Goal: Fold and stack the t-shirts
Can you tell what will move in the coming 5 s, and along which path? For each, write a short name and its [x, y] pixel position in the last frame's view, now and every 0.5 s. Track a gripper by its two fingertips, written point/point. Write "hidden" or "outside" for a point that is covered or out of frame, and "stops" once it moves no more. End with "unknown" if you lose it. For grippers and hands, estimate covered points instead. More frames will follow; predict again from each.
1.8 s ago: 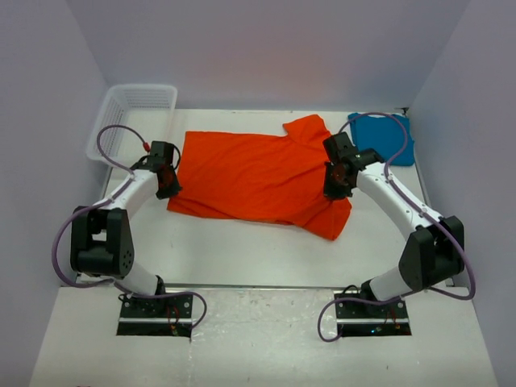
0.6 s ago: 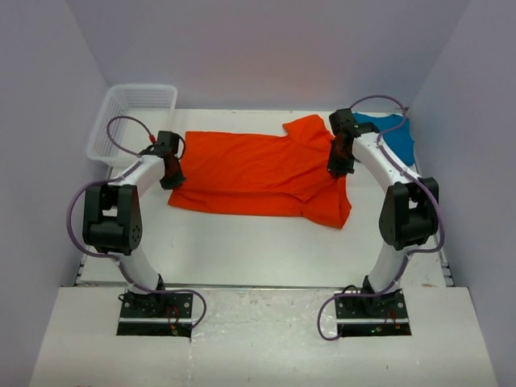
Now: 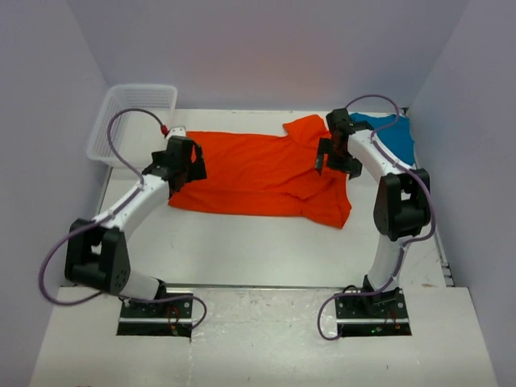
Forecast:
robot's left gripper: [170, 176]/[197, 171] [197, 174]/[197, 174] [198, 176]/[205, 175] [196, 174]/[204, 173] [196, 175]/[205, 174] [197, 185]/[203, 184] [212, 178]/[215, 178] [212, 187]/[212, 187] [213, 194]/[213, 194] [217, 187]/[217, 187] [199, 189]/[199, 189]
robot's right gripper: [323, 174]/[349, 178] [316, 178]/[320, 179] [291, 196]/[309, 197] [294, 195]/[303, 195] [294, 180]/[298, 180] [296, 176]/[315, 176] [304, 192]/[304, 192] [300, 197]/[300, 197] stops

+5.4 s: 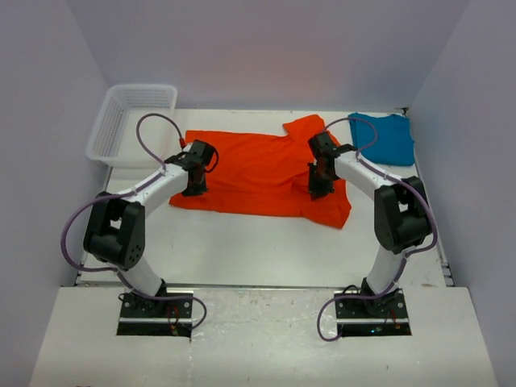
orange t-shirt: [264, 172] [264, 172] [265, 173] [260, 185] [257, 200] [259, 210] [260, 213] stops
robot's left gripper: [193, 194]/[193, 194] [201, 191]/[201, 191] [201, 196]/[201, 196] [196, 215]/[196, 215] [192, 232]/[192, 232] [192, 244]/[192, 244] [190, 235]/[190, 235] [187, 164]/[205, 159] [183, 154]/[200, 151] [183, 144]/[200, 140] [182, 138]/[199, 134]
robot's right gripper: [312, 199]/[312, 199] [308, 200]/[308, 200] [306, 205]/[306, 205] [307, 215]/[307, 215] [306, 230]/[306, 230] [307, 243]/[307, 243] [306, 247]/[309, 247] [294, 134]/[323, 137] [322, 131]/[341, 135] [300, 150]/[315, 156] [304, 151]/[319, 158]

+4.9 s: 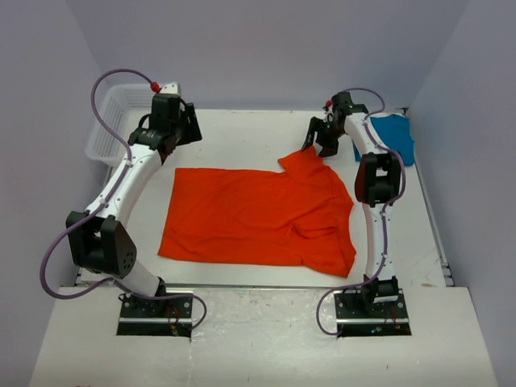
robot's left gripper: [181, 136]/[199, 132] [186, 143]/[203, 140] [188, 154]/[205, 150] [202, 179]/[202, 179] [230, 187]/[230, 187] [231, 200]/[231, 200] [228, 193]/[228, 193] [227, 195]/[227, 195] [222, 197]/[222, 197] [219, 174]/[219, 174] [209, 160]/[210, 160]
robot's right gripper: [303, 151]/[318, 157] [308, 151]/[319, 156] [303, 154]/[325, 160] [313, 149]/[313, 149] [301, 216]/[301, 216] [302, 243]/[302, 243] [285, 243]/[285, 243] [278, 248]/[278, 248] [292, 254]/[293, 254] [271, 202]/[299, 201] [298, 149]/[319, 153]

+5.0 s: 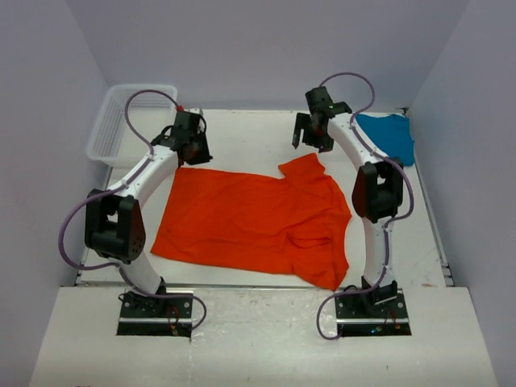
robot's left gripper: [208, 160]/[209, 160] [215, 158]/[216, 158] [216, 155]/[217, 155] [216, 144]/[217, 144] [218, 148]/[219, 148] [216, 156]/[217, 156] [212, 171]/[214, 170] [210, 165]/[212, 165] stops
robot's right gripper: [297, 148]/[319, 151] [308, 153]/[326, 156] [306, 160]/[322, 163] [307, 164]/[320, 168] [313, 166]/[313, 166] [313, 165]/[313, 165] [310, 167]/[310, 167] [299, 186]/[304, 187] [293, 164]/[306, 164] [289, 172]/[301, 171] [285, 182]/[298, 180]

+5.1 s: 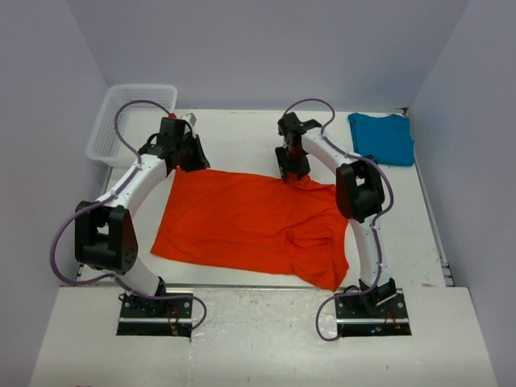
orange t-shirt: [256, 224] [256, 224] [256, 224] [256, 223] [256, 223] [256, 223] [256, 223] [256, 223] [256, 222] [257, 216] [258, 208]
robot's left gripper: [207, 166]/[209, 166] [207, 166]/[209, 165] [198, 173]/[206, 171] [182, 162]/[201, 158] [168, 162]/[185, 160] [171, 168]/[185, 166] [180, 167]/[181, 167] [181, 167]/[181, 167] [181, 158]/[181, 158] [178, 157]/[178, 157] [175, 153]/[175, 153]
robot's right gripper: [286, 182]/[298, 179] [291, 180]/[295, 179] [292, 175]/[292, 175] [291, 167]/[291, 167] [289, 167]/[289, 167] [289, 166]/[289, 166] [289, 165]/[289, 165] [289, 165]/[289, 165] [295, 160]/[295, 160] [310, 149]/[310, 149] [319, 127]/[319, 127]

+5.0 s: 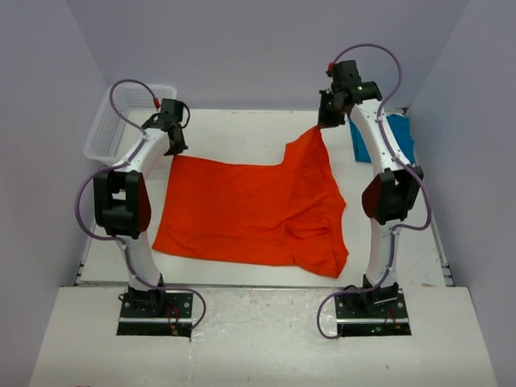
orange t-shirt: [258, 208] [257, 202] [256, 208] [256, 214] [256, 216] stops
robot's left gripper: [175, 153]/[175, 153] [173, 149]/[173, 149] [169, 167]/[169, 167] [165, 177]/[165, 177] [164, 186]/[164, 186] [163, 192]/[163, 192] [157, 202]/[166, 199] [177, 172]/[177, 172] [196, 185]/[196, 185] stops
robot's right gripper: [319, 127]/[319, 127] [325, 131]/[325, 131] [327, 158]/[327, 158] [330, 175]/[330, 175] [335, 187]/[335, 187] [337, 197]/[337, 197] [332, 210]/[334, 210] [325, 194]/[326, 194] [296, 181]/[296, 181] [297, 188]/[297, 188] [298, 197]/[298, 197]

